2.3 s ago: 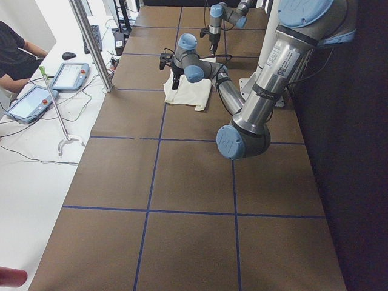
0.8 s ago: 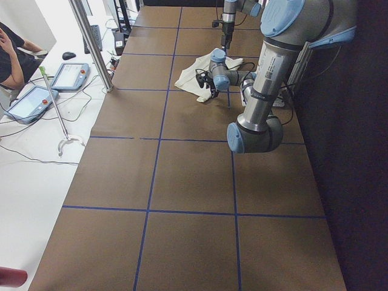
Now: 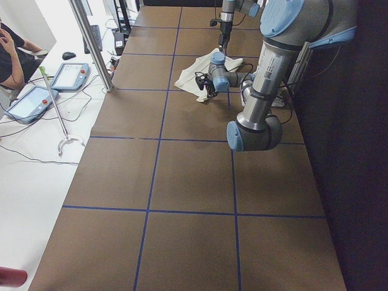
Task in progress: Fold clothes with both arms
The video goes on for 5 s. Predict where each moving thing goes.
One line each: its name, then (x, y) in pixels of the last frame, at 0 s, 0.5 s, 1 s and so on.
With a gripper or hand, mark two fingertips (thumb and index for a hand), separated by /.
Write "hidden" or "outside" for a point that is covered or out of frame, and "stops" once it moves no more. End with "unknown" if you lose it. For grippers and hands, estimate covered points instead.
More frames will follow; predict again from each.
cream cloth garment: (203, 75) (200, 78) (196, 82) (186, 86) (178, 89) stops
robot's left gripper: (209, 98)/(208, 96) (200, 96)/(200, 96) (172, 98)/(172, 98) (148, 95)/(148, 95) (143, 97)/(143, 96) (141, 99)/(141, 96) (145, 100)/(145, 89) (161, 96)/(161, 84) (171, 94)/(172, 82) stops
robot's right gripper: (220, 52)/(225, 49) (219, 52)/(224, 49) (219, 52)/(223, 49) (218, 52)/(222, 49) (217, 53)/(222, 50) (216, 55)/(221, 52) (215, 59)/(218, 54) (211, 71)/(213, 64) (210, 79)/(210, 71) (211, 82)/(210, 72) (212, 83)/(210, 72)

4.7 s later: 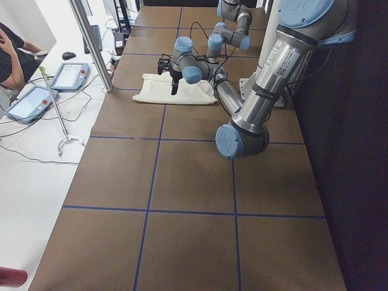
seated person's hand: (1, 39)/(1, 30) (1, 39)/(1, 30) (1, 39)/(1, 30) (1, 39)/(1, 30) (1, 39)/(1, 30) (1, 39)/(1, 30) (1, 41)/(0, 33) (1, 44)/(0, 38) stops
robot's right gripper: (211, 82)/(210, 72) (212, 83)/(210, 72) (211, 82)/(210, 72) (210, 80)/(208, 70) (208, 75)/(207, 65) (208, 66)/(206, 56) (196, 69)/(195, 59) (182, 76)/(181, 66) (179, 75)/(179, 66) (177, 70)/(177, 61) (174, 66)/(173, 57)

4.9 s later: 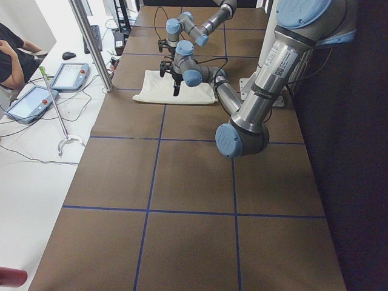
robot's left gripper: (175, 96)/(176, 83) (190, 94)/(188, 82) (213, 97)/(207, 86) (217, 102)/(212, 94) (215, 105)/(211, 98) (214, 104)/(211, 100) (213, 100)/(213, 100) (215, 94)/(214, 94) stops
robot's right gripper: (174, 67)/(174, 57) (178, 61)/(177, 53) (188, 54)/(187, 47) (190, 54)/(190, 48) (191, 55)/(191, 49) (191, 56)/(191, 49) (192, 56)/(192, 50) (197, 59)/(199, 53) (205, 66)/(210, 61) (212, 74)/(219, 69) (212, 77)/(219, 71)

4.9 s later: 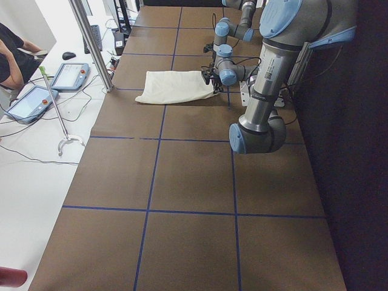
cream cloth garment: (177, 87) (177, 87) (177, 87) (177, 87) (178, 87) (178, 86) (184, 86) (191, 87) (194, 88) (190, 89) (186, 90)
robot's left gripper: (215, 93)/(215, 93) (215, 93)/(215, 93) (215, 94)/(215, 93) (215, 94)/(215, 93) (215, 94)/(215, 93) (215, 93)/(215, 92) (222, 85)/(221, 84) (234, 79)/(234, 79) (227, 79)/(227, 78) (204, 78)/(204, 78) (190, 85)/(189, 84)
robot's right gripper: (212, 77)/(219, 71) (211, 79)/(218, 73) (210, 80)/(218, 75) (211, 80)/(217, 76) (212, 79)/(214, 78) (210, 78)/(210, 77) (217, 73)/(217, 73) (228, 70)/(228, 69) (220, 67)/(220, 67) (205, 68)/(205, 68) (190, 71)/(190, 71)

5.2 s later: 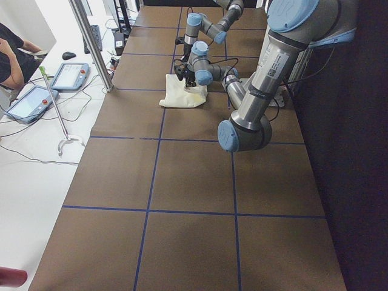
cream cloth garment: (184, 91) (181, 91) (177, 91) stops
robot's left gripper: (186, 87)/(186, 86) (180, 89)/(180, 89) (177, 92)/(177, 91) (175, 91)/(175, 90) (161, 99)/(159, 92) (169, 99)/(165, 86) (182, 94)/(178, 82) (189, 95)/(184, 82) (193, 100)/(188, 87) (194, 103)/(189, 91) (191, 100)/(186, 87)
robot's right gripper: (184, 72)/(185, 71) (173, 75)/(174, 75) (169, 73)/(169, 73) (167, 74)/(168, 74) (158, 67)/(166, 65) (156, 64)/(166, 62) (154, 60)/(164, 57) (155, 58)/(164, 55) (155, 58)/(164, 54) (155, 57)/(164, 54) (156, 54)/(164, 50)

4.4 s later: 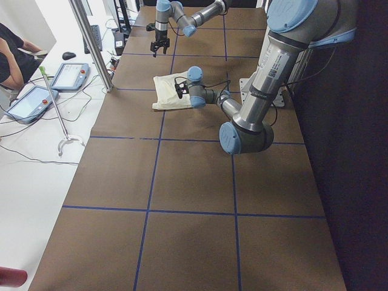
robot's left gripper: (194, 103)/(189, 91) (192, 101)/(188, 89) (180, 98)/(176, 85) (157, 109)/(158, 95) (134, 137)/(142, 124) (140, 170)/(153, 155) (146, 181)/(156, 163) (149, 208)/(158, 187) (148, 214)/(158, 193) (149, 218)/(158, 197) (149, 219)/(158, 198)
robot's right gripper: (155, 58)/(164, 54) (155, 55)/(164, 52) (162, 43)/(169, 39) (171, 25)/(174, 19) (182, 10)/(182, 4) (190, 1)/outside stops

